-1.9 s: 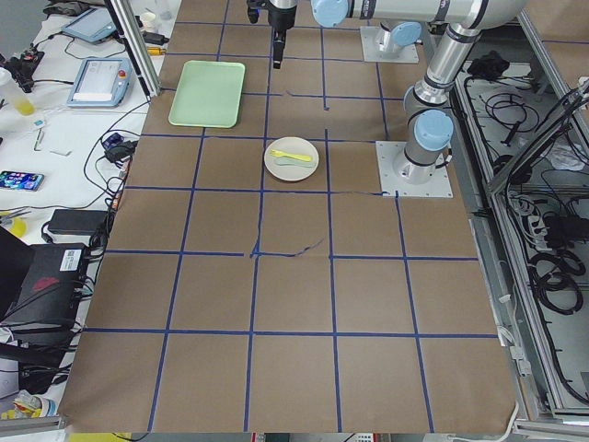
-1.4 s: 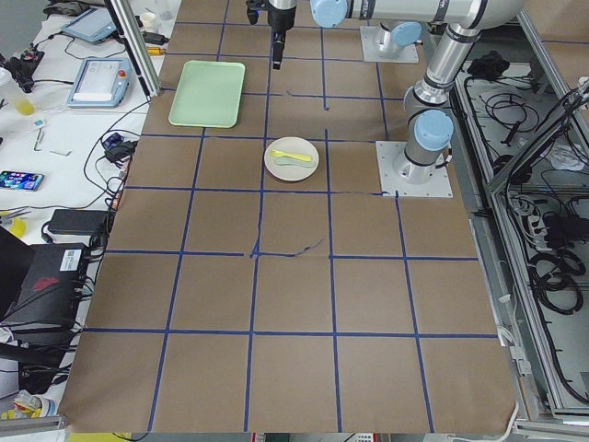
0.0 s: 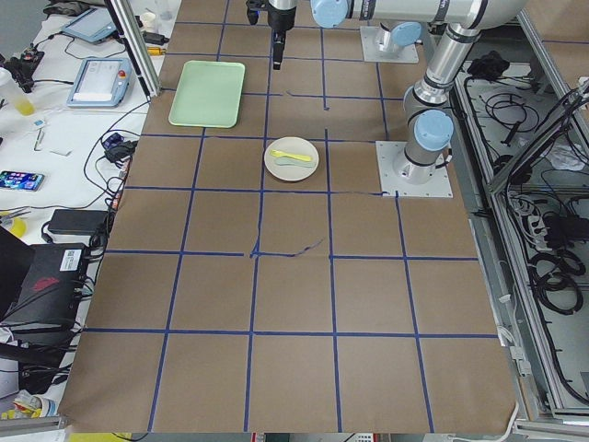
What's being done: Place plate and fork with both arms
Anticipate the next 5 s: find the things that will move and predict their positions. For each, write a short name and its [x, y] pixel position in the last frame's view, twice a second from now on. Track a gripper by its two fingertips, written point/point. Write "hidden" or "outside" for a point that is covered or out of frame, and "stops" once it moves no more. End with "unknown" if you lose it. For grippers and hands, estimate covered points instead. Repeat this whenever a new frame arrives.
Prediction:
white round plate: [291, 158] [291, 158] [291, 158] [291, 158] [291, 158] [291, 158] [291, 158] [291, 158] [291, 158] [289, 156] [278, 143]
yellow plastic fork: [291, 156] [291, 156] [291, 156] [291, 156] [291, 156] [291, 156] [291, 156] [291, 156] [291, 156] [289, 153] [278, 139]
pale green spoon: [294, 163] [294, 163] [294, 163] [294, 163] [294, 163] [294, 163] [294, 163] [294, 163] [294, 163] [292, 160] [281, 147]
robot's left gripper: [277, 70]/[278, 51] [272, 94]/[272, 75] [271, 136]/[275, 117] [276, 149]/[281, 129] [277, 154]/[282, 134] [281, 166]/[285, 145] [288, 181]/[287, 161] [291, 189]/[290, 170] [292, 187]/[291, 174] [293, 183]/[293, 179] [289, 178]/[289, 177]

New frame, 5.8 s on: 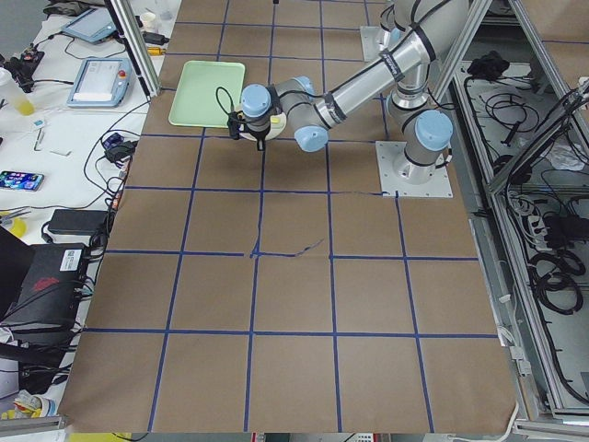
white round plate: [261, 122] [238, 108] [215, 95] [204, 89] stops
yellow plastic fork: [261, 118] hidden hidden hidden hidden [207, 87] stops
pale green spoon: [264, 125] hidden hidden hidden hidden [208, 93] stops
robot's left gripper: [260, 139]/[260, 138] [226, 114]/[226, 113] [208, 106]/[208, 106] [207, 106]/[207, 106] [208, 108]/[208, 99] [229, 114]/[229, 95] [265, 92]/[264, 74] [281, 75]/[280, 56] [284, 75]/[283, 56] [285, 79]/[284, 60] [285, 81]/[285, 62]
robot's right gripper: [276, 4]/outside [275, 4]/outside [276, 4]/outside [276, 4]/outside [276, 4]/outside [276, 4]/outside [276, 4]/outside [271, 3]/outside [264, 9]/outside [228, 40]/[228, 27] [209, 70]/[212, 57]

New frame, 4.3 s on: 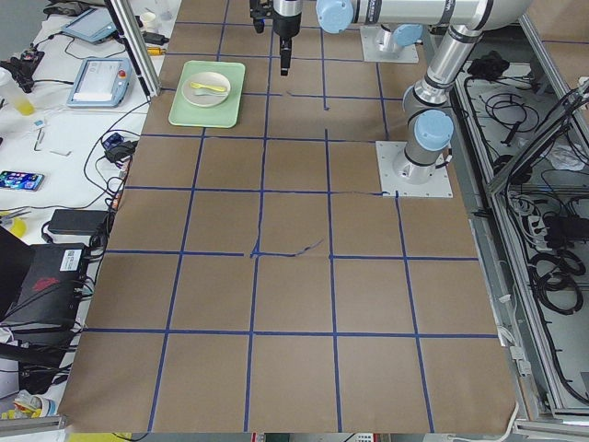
yellow plastic fork: [207, 87] [207, 87] [207, 87] [207, 87] [207, 87] [207, 87] [207, 87] [205, 81] [205, 74] [210, 64] [212, 65]
robot's right gripper: [246, 22]/[246, 9] [215, 57]/[217, 44] [209, 79]/[212, 67] [212, 88]/[214, 77] [215, 90]/[216, 80] [216, 91]/[218, 82] [217, 92]/[219, 84] [217, 86]/[217, 83] [215, 70]/[215, 67] [222, 63]/[222, 60] [222, 69]/[223, 66]

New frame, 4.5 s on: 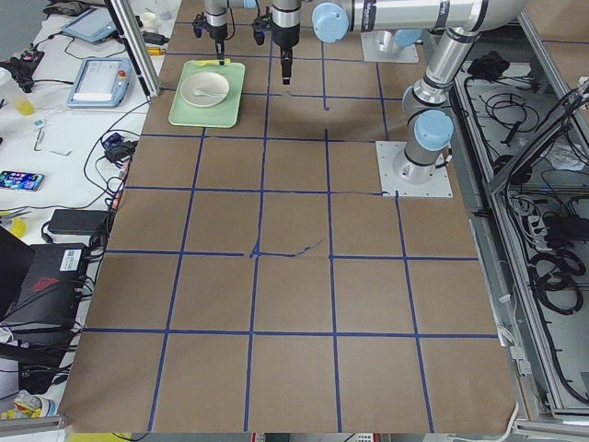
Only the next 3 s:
robot's right gripper: [222, 63]/[222, 60] [223, 69]/[223, 66] [225, 71]/[226, 63] [236, 39]/[236, 26] [271, 1]/outside outside outside

